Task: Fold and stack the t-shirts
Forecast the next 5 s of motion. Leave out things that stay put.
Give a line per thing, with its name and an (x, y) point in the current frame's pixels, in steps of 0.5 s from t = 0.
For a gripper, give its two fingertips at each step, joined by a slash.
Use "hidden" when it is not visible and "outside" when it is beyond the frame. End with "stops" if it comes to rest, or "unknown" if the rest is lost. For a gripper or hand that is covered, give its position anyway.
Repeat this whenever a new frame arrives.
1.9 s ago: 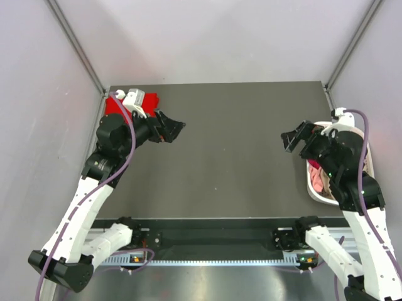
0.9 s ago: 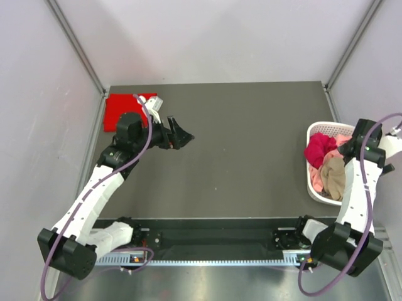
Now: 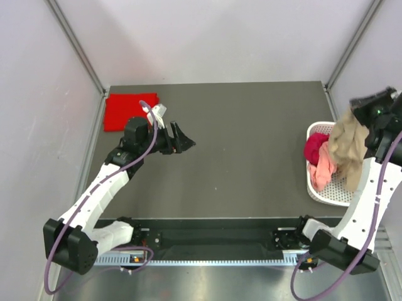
beige t-shirt: (347, 147) (242, 123) (219, 161) (219, 172) (219, 172) (219, 172) (219, 172) (219, 172) (219, 172) (218, 169) (216, 167)
robot's left gripper: (182, 144)/(195, 143) (165, 140)/(178, 133) (151, 150)/(164, 141) (165, 170)/(177, 161) (176, 170)/(178, 170) (179, 125)/(179, 125) (171, 169)/(179, 167) (170, 175)/(182, 174) (175, 172)/(175, 172) (168, 151)/(168, 151) (173, 140)/(173, 140)
robot's right gripper: (353, 100)/(353, 100) (281, 65)/(281, 65) (263, 161)/(271, 164) (245, 159)/(257, 162) (246, 163)/(257, 166) (240, 178)/(251, 179) (237, 182)/(248, 183) (234, 181)/(246, 181) (235, 181)/(246, 181) (246, 193)/(255, 194) (242, 198)/(252, 200)

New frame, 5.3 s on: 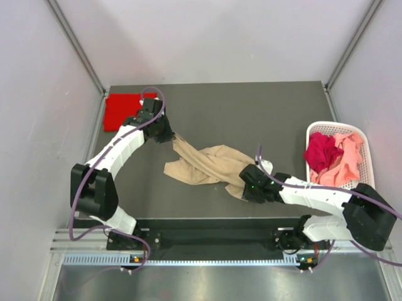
beige t-shirt: (215, 167) (205, 150) (217, 167) (216, 169) (217, 169) (217, 169) (217, 169) (218, 159) (222, 141) (226, 131) (227, 120)
robot's left gripper: (174, 138)/(174, 138) (150, 108)/(150, 108) (153, 140)/(153, 140) (157, 158)/(157, 158) (161, 152)/(161, 152) (163, 151)/(163, 151) (162, 151)/(162, 151) (153, 149)/(153, 149) (116, 81)/(116, 81) (117, 100)/(117, 100) (133, 89)/(133, 89)
robot's right gripper: (244, 196)/(249, 197) (267, 165)/(267, 165) (278, 158)/(279, 159) (268, 152)/(271, 152) (263, 149)/(272, 150) (262, 171)/(270, 174) (266, 166)/(268, 167) (278, 155)/(278, 156) (360, 82)/(360, 82) (355, 104)/(355, 104) (334, 77)/(334, 77)

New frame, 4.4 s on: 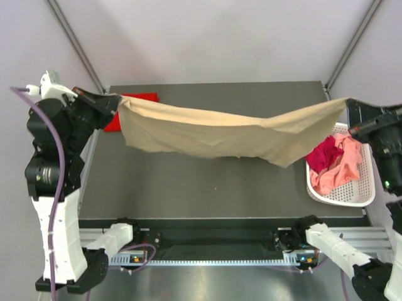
beige t-shirt: (226, 133) (227, 122) (227, 111) (244, 74) (227, 125) (223, 135) (220, 141) (218, 146) (216, 144) (215, 136) (214, 135)
robot's left gripper: (118, 96)/(118, 96) (128, 95)/(128, 95) (152, 52)/(152, 52) (139, 46)/(139, 46) (154, 144)/(154, 144) (155, 175)/(155, 175) (143, 180)/(143, 180) (146, 190)/(146, 190) (142, 187)/(142, 187) (142, 175)/(142, 175) (138, 172)/(138, 167)
robot's right gripper: (353, 98)/(353, 98) (349, 87)/(349, 87) (305, 18)/(305, 18) (351, 28)/(351, 28) (300, 158)/(300, 158) (296, 180)/(296, 180) (299, 189)/(299, 189) (299, 180)/(299, 180) (285, 153)/(285, 153) (278, 128)/(278, 128) (270, 126)/(270, 126)

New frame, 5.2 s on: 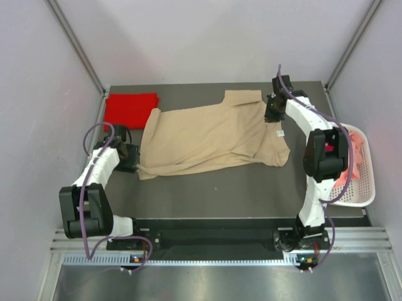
robot's left gripper: (136, 168)/(138, 156) (131, 177)/(137, 165) (129, 185)/(136, 172) (123, 184)/(131, 170) (122, 179)/(129, 166) (126, 178)/(133, 166) (121, 181)/(128, 169) (127, 184)/(133, 174) (129, 176)/(135, 165) (126, 169)/(133, 159) (132, 171)/(141, 163)
robot's right gripper: (267, 121)/(268, 122) (272, 136)/(280, 140) (279, 157)/(286, 158) (276, 163)/(282, 164) (279, 163)/(284, 164) (272, 160)/(282, 160) (275, 164)/(282, 163) (277, 167)/(277, 167) (287, 183)/(287, 183) (287, 159)/(293, 162) (269, 154)/(274, 158)

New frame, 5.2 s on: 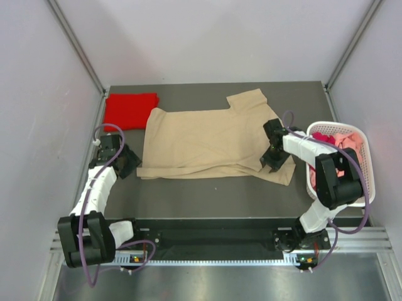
robot's left gripper: (132, 171)/(141, 163) (131, 171)/(140, 163) (131, 171)/(139, 163) (133, 172)/(141, 164) (132, 172)/(141, 164) (132, 170)/(140, 163) (137, 172)/(145, 164) (138, 171)/(146, 163) (139, 179)/(145, 172) (142, 178)/(142, 178) (136, 178)/(139, 174)
robot's right gripper: (265, 167)/(270, 171) (260, 167)/(265, 172) (258, 164)/(263, 169) (255, 165)/(259, 170) (261, 160)/(261, 160) (261, 148)/(261, 148) (261, 142)/(261, 142) (262, 141)/(262, 141) (260, 138)/(260, 138) (259, 139)/(259, 139) (259, 141)/(259, 141)

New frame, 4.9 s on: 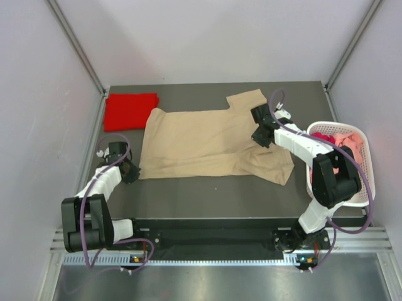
robot's left gripper: (137, 177)/(137, 177) (133, 154)/(139, 149) (142, 160)/(148, 158) (140, 157)/(147, 155) (146, 158)/(147, 158) (144, 156)/(144, 156) (142, 153)/(142, 153) (144, 150)/(144, 150) (135, 151)/(143, 148) (138, 170)/(148, 167) (139, 174)/(148, 170)
robot's right gripper: (260, 141)/(260, 141) (257, 144)/(257, 144) (256, 146)/(256, 146) (256, 146)/(256, 146) (256, 146)/(256, 146) (259, 146)/(259, 146) (263, 137)/(263, 137) (262, 135)/(262, 135) (260, 131)/(266, 133) (275, 161)/(279, 162) (279, 176)/(284, 177)

